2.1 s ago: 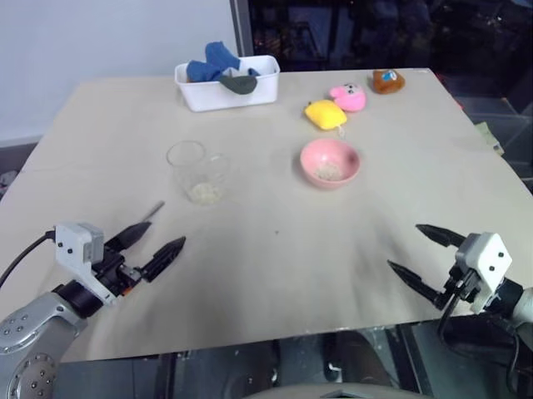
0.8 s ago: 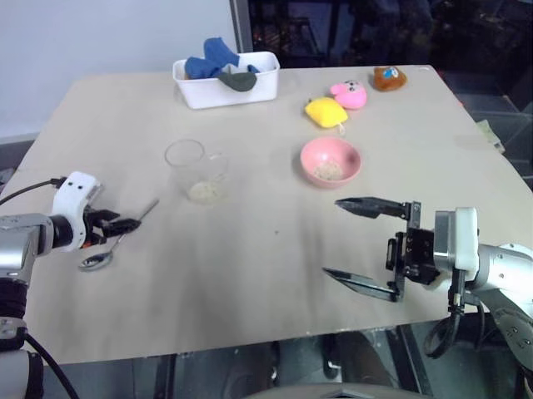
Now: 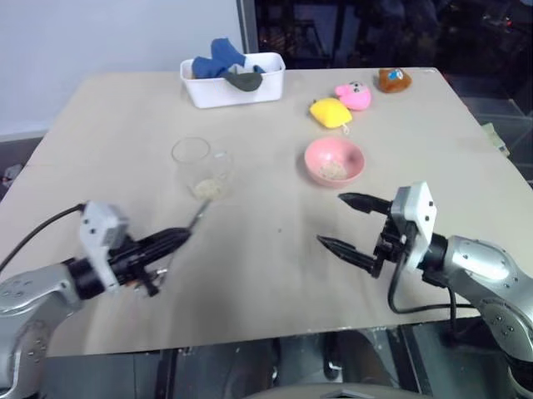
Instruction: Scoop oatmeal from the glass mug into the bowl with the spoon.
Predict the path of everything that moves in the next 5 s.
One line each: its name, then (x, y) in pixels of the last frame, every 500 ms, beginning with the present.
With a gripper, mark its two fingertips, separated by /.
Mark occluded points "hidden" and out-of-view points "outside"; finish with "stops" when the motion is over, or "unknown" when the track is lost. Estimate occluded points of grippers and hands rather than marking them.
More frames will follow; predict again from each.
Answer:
metal spoon: (174, 249) (235, 222) (272, 198) (285, 192) (293, 189) (296, 192) (295, 196) (294, 196) (293, 197) (293, 198) (296, 201)
clear glass mug: (197, 172) (197, 172) (197, 172) (193, 172) (188, 173) (187, 173) (187, 173) (186, 172) (185, 171) (187, 175) (191, 184)
left gripper: (189, 229)/(192, 233) (250, 204)/(252, 208) (287, 186)/(288, 191) (239, 179)/(257, 193) (157, 180)/(187, 190) (159, 192)/(188, 201) (162, 191)/(195, 196) (175, 187)/(208, 191) (175, 181)/(211, 182) (181, 184)/(210, 190) (190, 191)/(213, 208)
right gripper: (337, 195)/(316, 236) (317, 186)/(306, 209) (297, 172)/(297, 180) (301, 167)/(303, 173) (313, 164)/(316, 169) (316, 167)/(319, 172) (314, 171)/(317, 176) (313, 171)/(315, 176) (311, 171)/(314, 176) (312, 172)/(314, 177) (314, 174)/(316, 180)

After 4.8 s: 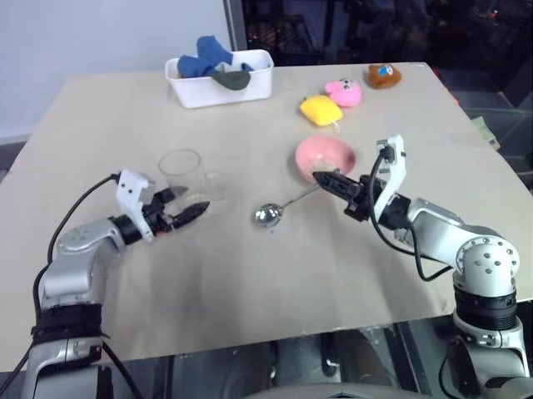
metal spoon: (294, 199) (299, 204) (292, 205) (328, 200) (326, 200) (324, 200) (326, 202) (325, 201) (327, 201) (327, 202) (323, 205)
clear glass mug: (190, 182) (193, 188) (197, 190) (197, 190) (198, 186) (191, 180) (194, 179) (195, 179) (195, 179) (194, 174) (182, 174)
left gripper: (187, 187)/(210, 202) (193, 197)/(217, 217) (172, 222)/(202, 239) (232, 205)/(264, 221) (227, 180)/(264, 191) (226, 179)/(259, 198) (219, 192)/(250, 215) (196, 211)/(236, 223) (184, 198)/(228, 196) (188, 191)/(227, 187) (163, 192)/(199, 189)
right gripper: (312, 172)/(315, 178) (317, 178)/(319, 183) (311, 178)/(313, 183) (347, 172)/(350, 178) (345, 173)/(347, 179) (343, 173)/(345, 179) (345, 176)/(347, 181) (343, 174)/(346, 179) (344, 173)/(346, 178) (344, 175)/(346, 180) (340, 177)/(343, 182)

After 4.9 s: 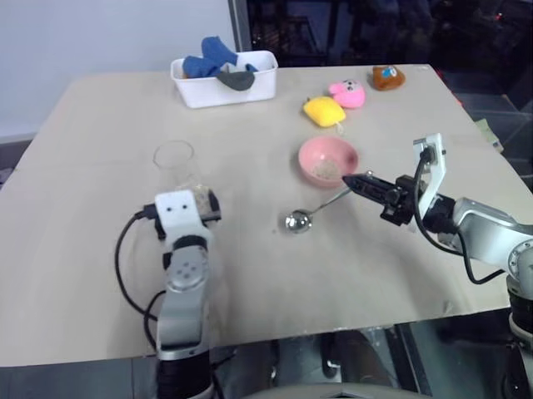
metal spoon: (326, 204) (314, 206) (309, 207) (309, 206) (299, 118) (298, 108) (293, 127) (299, 129) (316, 117) (328, 111) (350, 103)
clear glass mug: (185, 174) (171, 174) (169, 177) (170, 184) (237, 148) (268, 137) (276, 142) (275, 148) (277, 145) (279, 143) (283, 141)
left gripper: (173, 192)/(210, 189) (121, 192)/(155, 188) (119, 191)/(149, 187) (128, 190)/(138, 188) (206, 134)/(212, 136) (243, 111)/(248, 115) (257, 111)/(261, 115) (257, 116)/(261, 121) (259, 112)/(261, 117) (262, 111)/(265, 116) (265, 109)/(268, 114)
right gripper: (342, 176)/(345, 182) (331, 178)/(334, 183) (326, 178)/(328, 183) (325, 178)/(328, 183) (317, 81)/(319, 86) (306, 75)/(306, 81) (292, 104)/(292, 109) (299, 110)/(301, 115) (323, 95)/(325, 101) (345, 86)/(348, 93) (377, 78)/(380, 84)

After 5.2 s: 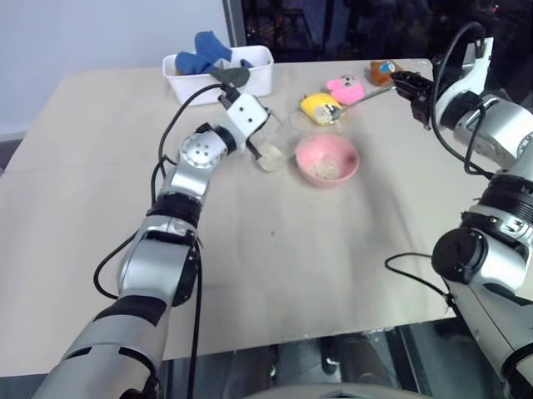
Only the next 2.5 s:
metal spoon: (361, 100) (359, 128) (340, 91) (290, 114) (248, 131) (223, 141)
clear glass mug: (285, 140) (266, 133) (259, 149) (249, 152) (230, 154) (218, 155)
left gripper: (266, 109)/(270, 113) (243, 103)/(247, 107) (235, 123)/(239, 126) (223, 132)/(228, 135) (201, 140)/(207, 142) (188, 146)/(194, 148)
right gripper: (391, 74)/(394, 81) (362, 106)/(364, 112) (357, 60)/(360, 67) (349, 112)/(343, 130) (360, 165)/(342, 197) (368, 195)/(343, 236)

